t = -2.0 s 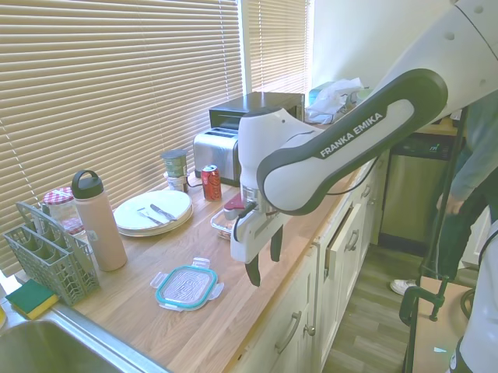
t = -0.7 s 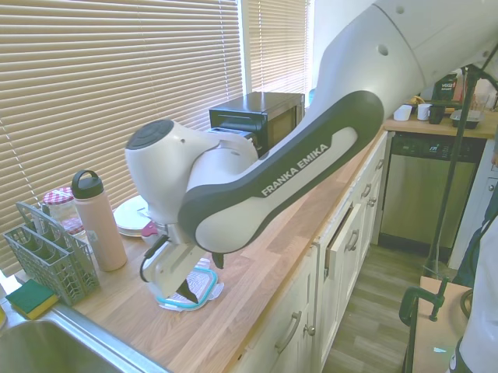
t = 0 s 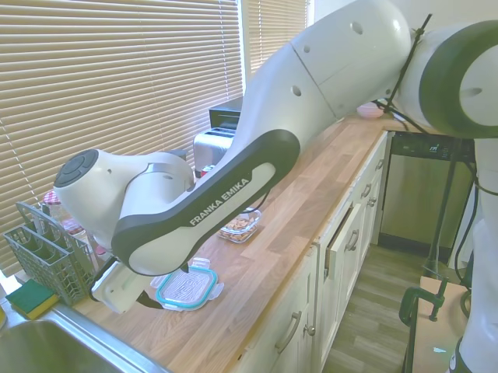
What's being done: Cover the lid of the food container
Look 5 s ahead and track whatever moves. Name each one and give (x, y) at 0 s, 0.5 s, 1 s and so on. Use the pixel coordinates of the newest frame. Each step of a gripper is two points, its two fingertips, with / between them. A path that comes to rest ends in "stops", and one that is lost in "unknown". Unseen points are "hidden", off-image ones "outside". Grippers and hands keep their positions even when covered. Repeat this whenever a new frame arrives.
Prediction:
clear container lid with teal rim: (187, 286) (187, 286) (187, 286) (187, 286) (188, 285) (191, 282) (196, 279) (197, 276) (199, 272) (197, 266) (190, 257)
white robot gripper with black fingers: (163, 309)/(188, 273) (161, 312)/(185, 276) (163, 314)/(186, 279) (166, 315)/(188, 281) (169, 311)/(189, 278) (174, 307)/(186, 286) (179, 300)/(181, 295) (178, 292)/(181, 287) (177, 283)/(181, 279) (178, 267)/(182, 262) (181, 241)/(186, 237)

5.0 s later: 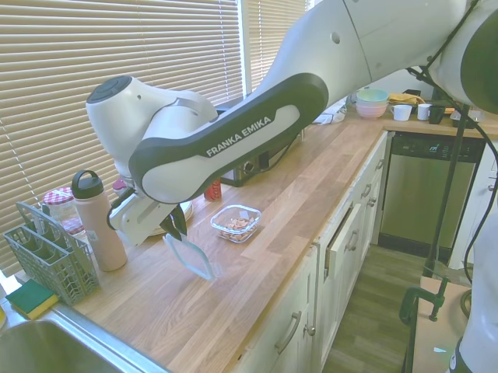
clear container lid with teal rim: (190, 257) (197, 240) (206, 222) (209, 218) (213, 214) (218, 211) (221, 211) (223, 211) (223, 210) (226, 208) (230, 207)
white robot gripper with black fingers: (181, 241)/(186, 237) (191, 221)/(196, 218) (201, 203)/(205, 200) (205, 197)/(210, 194) (209, 194)/(214, 191) (214, 191)/(219, 188) (217, 192)/(221, 188) (220, 192)/(224, 189) (222, 189)/(226, 187) (228, 186)/(232, 184) (236, 187)/(241, 185)

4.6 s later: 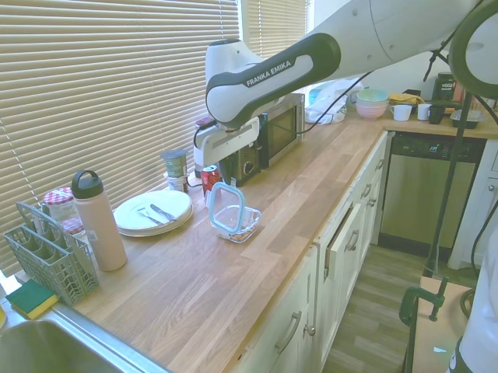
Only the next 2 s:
clear container lid with teal rim: (226, 207) (230, 207) (234, 207) (235, 212) (236, 216)
white robot gripper with black fingers: (229, 186)/(233, 183) (238, 188)/(243, 185) (248, 190)/(252, 187) (251, 199)/(255, 196) (252, 206)/(257, 203)

